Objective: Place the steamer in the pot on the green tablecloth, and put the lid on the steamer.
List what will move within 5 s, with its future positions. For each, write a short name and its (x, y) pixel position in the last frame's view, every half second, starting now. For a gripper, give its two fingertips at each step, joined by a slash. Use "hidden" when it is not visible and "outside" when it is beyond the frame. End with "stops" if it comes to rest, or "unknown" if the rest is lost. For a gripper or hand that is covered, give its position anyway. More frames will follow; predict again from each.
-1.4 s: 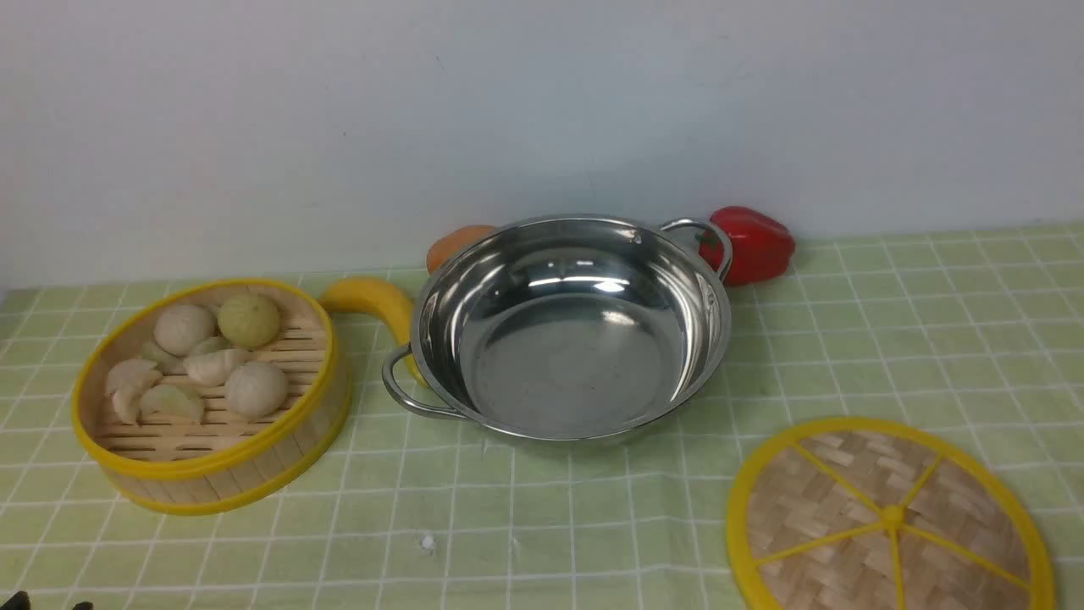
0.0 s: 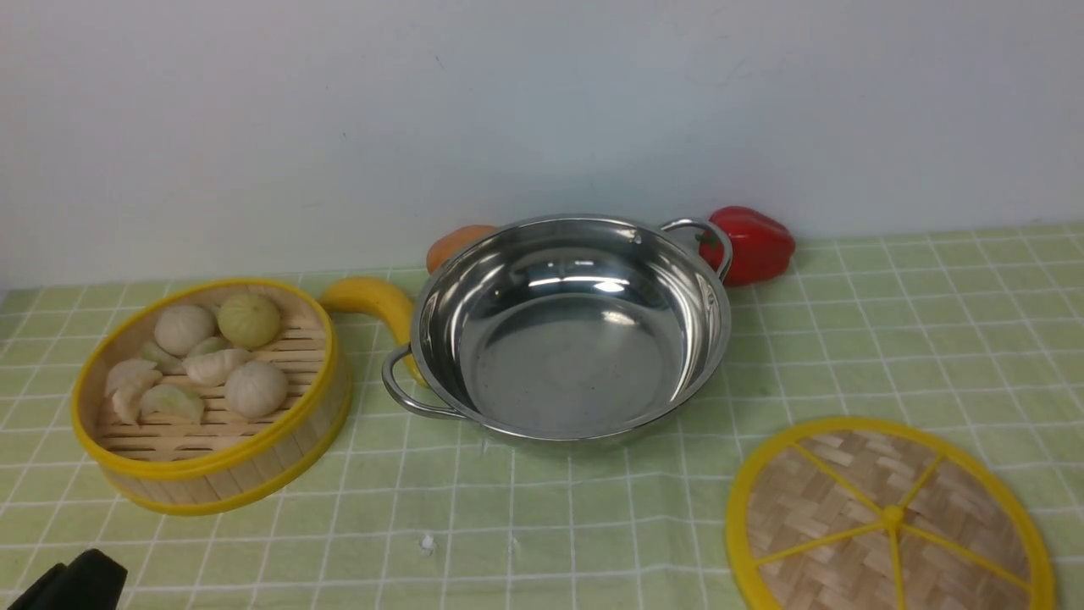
bamboo steamer with buns: (212, 395) (212, 395) (212, 395) (212, 395) (212, 395) (212, 395) (212, 395) (205, 396) (180, 227) (461, 296) (581, 310)
robot's left gripper: (70, 584)/(101, 574) outside outside (47, 376)/(86, 369) outside/(25, 413) (30, 379)/(70, 369) (72, 423)/(108, 414) (78, 414)/(85, 412) (40, 239)/(48, 238) (424, 249)/(431, 250) (477, 270)/(483, 271)

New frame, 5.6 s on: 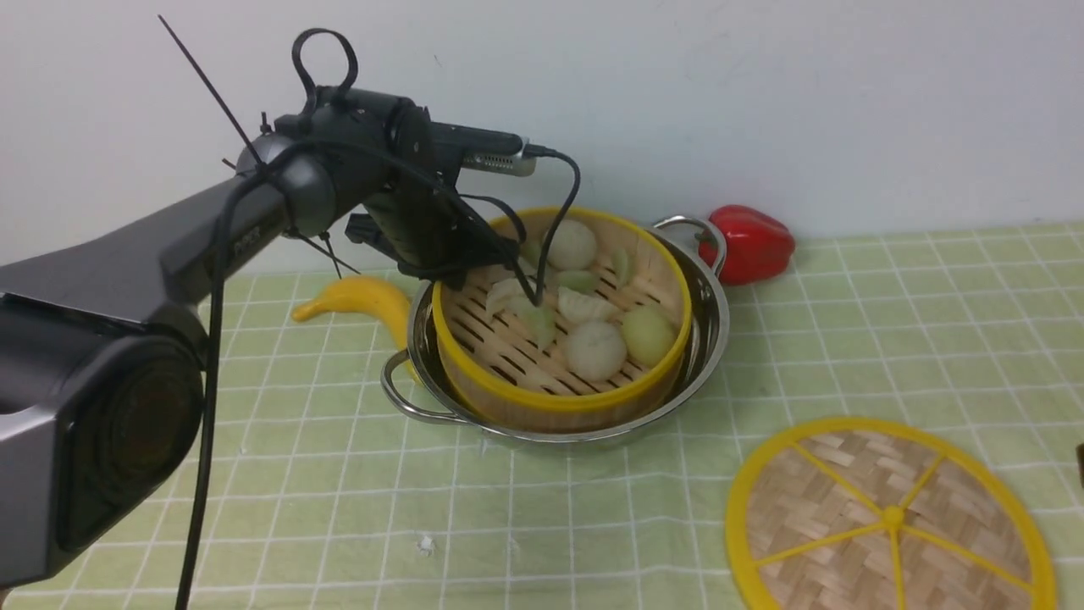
yellow-rimmed woven lid: (891, 532) (891, 532) (891, 532) (891, 532) (891, 532) (891, 532) (891, 532) (891, 532) (891, 532) (932, 504) (789, 281)
robot's left gripper: (461, 280)/(467, 281) (465, 295)/(482, 299) (449, 227)/(504, 242) (424, 194)/(484, 209) (466, 4)/(469, 4) outside outside outside stops
robot's right gripper: outside outside outside (1043, 426)/(1079, 433) (822, 533)/(847, 522) (915, 506)/(955, 496) (871, 494)/(907, 483) (871, 515)/(907, 505) (872, 533)/(906, 521) (907, 516)/(930, 507) (817, 208)/(842, 202)

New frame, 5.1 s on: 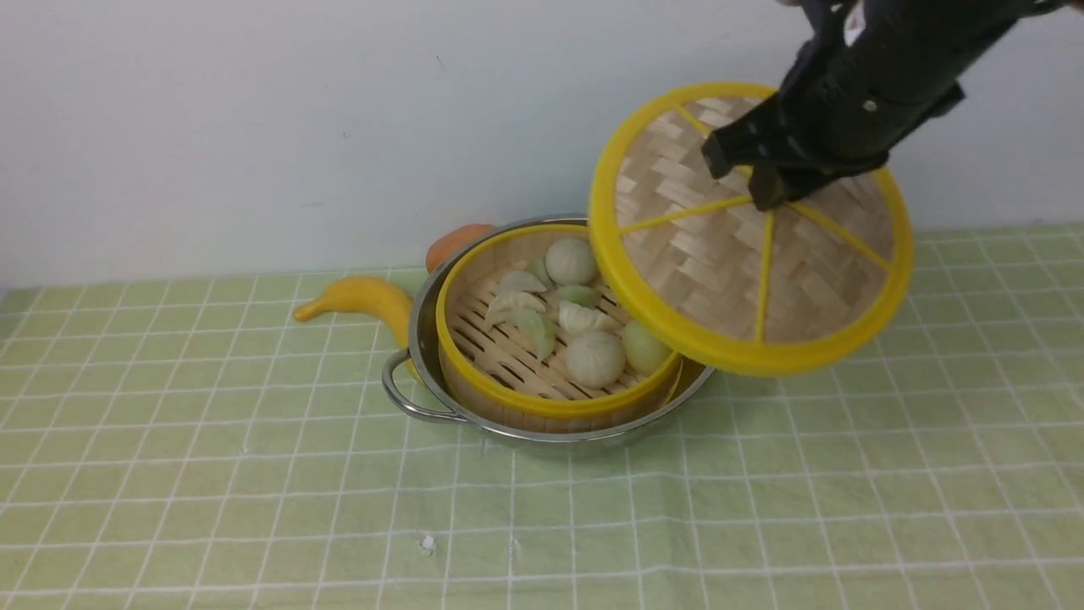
yellow-rimmed woven lid: (750, 227) (621, 242) (584, 273) (574, 305) (567, 310) stops
robot's right gripper: (766, 191)/(789, 186) (619, 200)/(638, 197) (573, 268)/(590, 263) (575, 272)/(592, 267) (564, 269)/(581, 263) (559, 274)/(575, 268) stops

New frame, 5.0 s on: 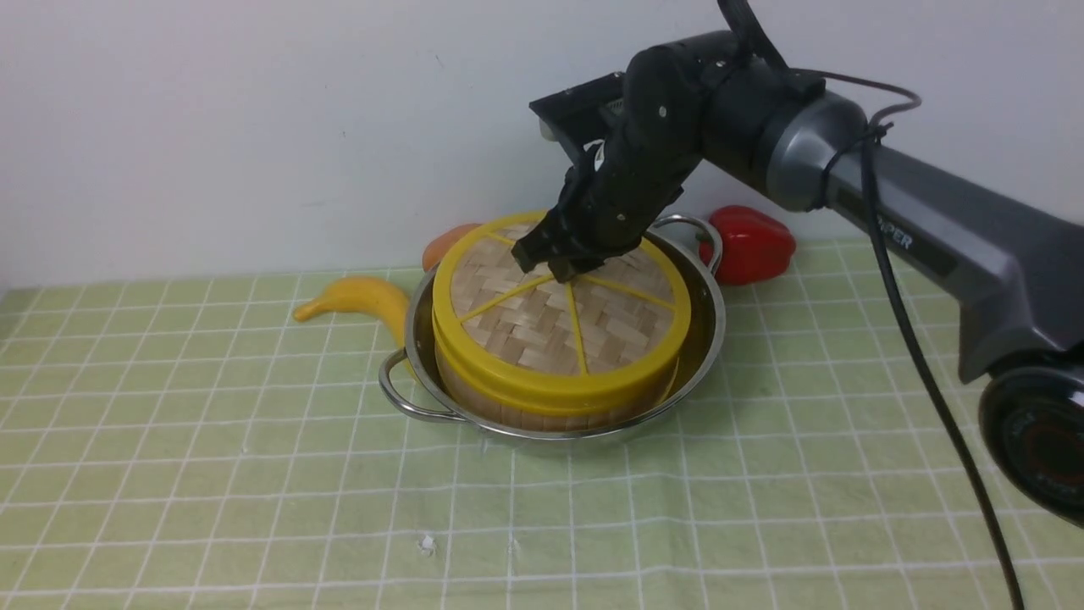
robot's right gripper: (556, 268)/(572, 262) (553, 269)/(569, 262) (552, 272)/(568, 266) (546, 255)/(563, 248) (550, 275)/(566, 268) (550, 276)/(566, 269) (553, 275)/(569, 268) (552, 271)/(568, 264) (551, 275)/(567, 269) (541, 156)/(598, 139) outside

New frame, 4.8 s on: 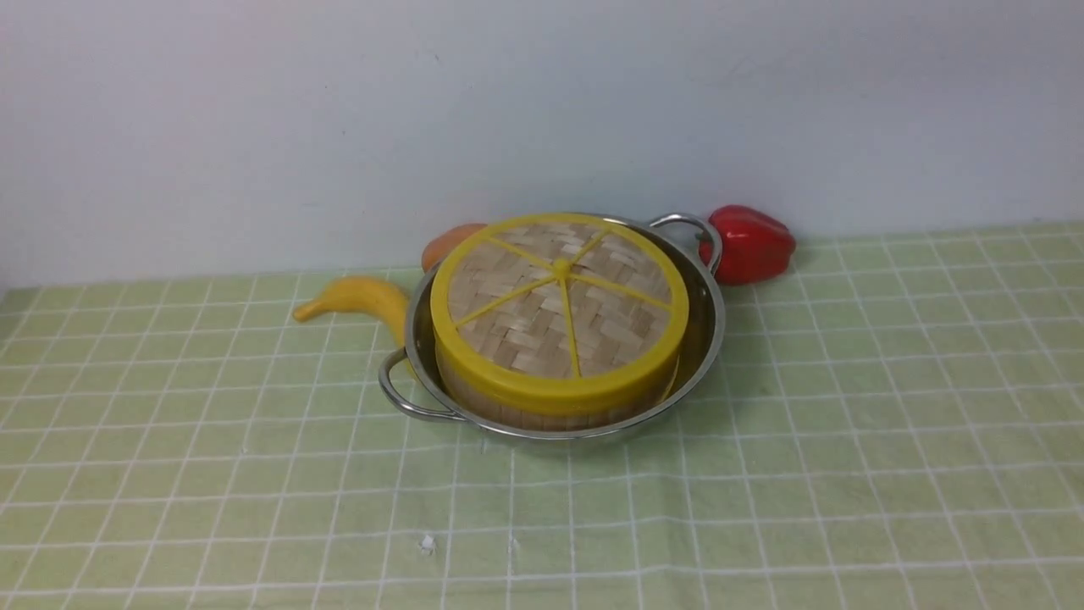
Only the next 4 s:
robot's left gripper: outside outside outside outside outside outside outside outside/(33, 588) outside/(27, 586)
robot's right gripper: outside (1051, 225)/(1051, 224) (1073, 317)/(1074, 316) outside outside outside outside outside outside

